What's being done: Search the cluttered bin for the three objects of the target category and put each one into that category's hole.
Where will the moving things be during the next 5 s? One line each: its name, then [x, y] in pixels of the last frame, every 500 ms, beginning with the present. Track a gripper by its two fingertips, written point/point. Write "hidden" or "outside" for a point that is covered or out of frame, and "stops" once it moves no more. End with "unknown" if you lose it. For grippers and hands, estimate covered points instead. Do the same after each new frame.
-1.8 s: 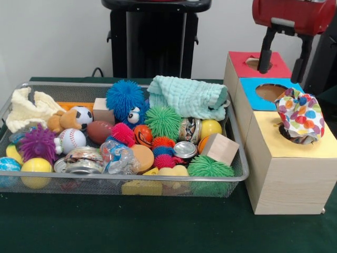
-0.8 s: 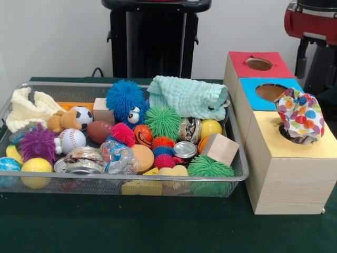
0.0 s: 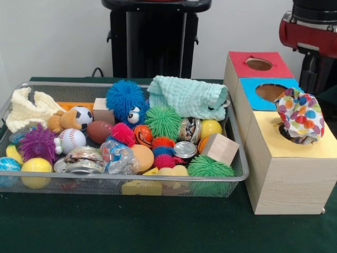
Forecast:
polka-dot cloth: [301, 115] [301, 118] [301, 123] [300, 127] [299, 129] hidden hidden hidden [298, 129] [296, 127] [296, 126]
gripper: [302, 89]/[302, 89] [300, 105]/[300, 105] [297, 118]/[297, 118] [293, 133]/[293, 133] [290, 144]/[290, 144] [280, 161]/[280, 161] [281, 165]/[281, 165] [283, 165]/[283, 165] [285, 163]/[285, 163] [293, 141]/[293, 141] [307, 120]/[307, 120]

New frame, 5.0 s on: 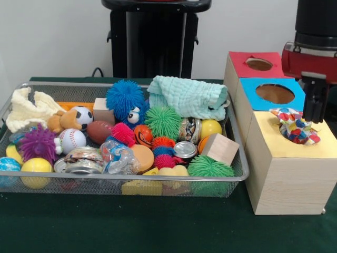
polka-dot cloth: [296, 126] [296, 126] [296, 126] [296, 126] [297, 126] [299, 127] [305, 130] [308, 131] [304, 129] [301, 128] [301, 128]
gripper: [307, 120]/[307, 120] [315, 105]/[315, 105] [300, 98]/[300, 98] [284, 101]/[284, 101] [274, 109]/[274, 109] [277, 112]/[277, 112] [290, 115]/[290, 115] [302, 130]/[302, 130] [290, 121]/[290, 121] [248, 126]/[248, 126] [231, 112]/[231, 112]

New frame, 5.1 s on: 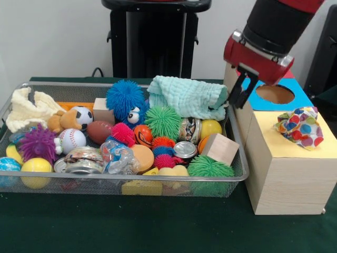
gripper: [230, 105]/[230, 105] [251, 73]/[251, 73] [281, 64]/[281, 64] [301, 73]/[301, 73] [292, 89]/[292, 89] [290, 99]/[290, 99] [292, 102]/[292, 102] [301, 109]/[301, 109] [305, 117]/[305, 117] [289, 117]/[289, 117] [263, 123]/[263, 123]

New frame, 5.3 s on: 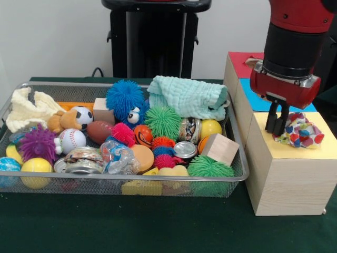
gripper: [269, 132]/[269, 132] [270, 133]/[270, 133] [271, 131]/[271, 131] [274, 114]/[274, 114] [262, 79]/[262, 79] [259, 63]/[259, 63] [270, 61]/[270, 61] [294, 64]/[294, 64] [295, 79]/[295, 79] [304, 102]/[304, 102] [313, 116]/[313, 116]

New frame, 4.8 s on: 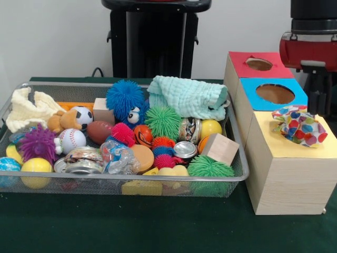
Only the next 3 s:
gripper: [312, 113]/[312, 113] [311, 119]/[311, 119] [298, 118]/[298, 118] [289, 129]/[289, 129] [288, 143]/[288, 143] [293, 152]/[293, 152] [294, 155]/[294, 155]

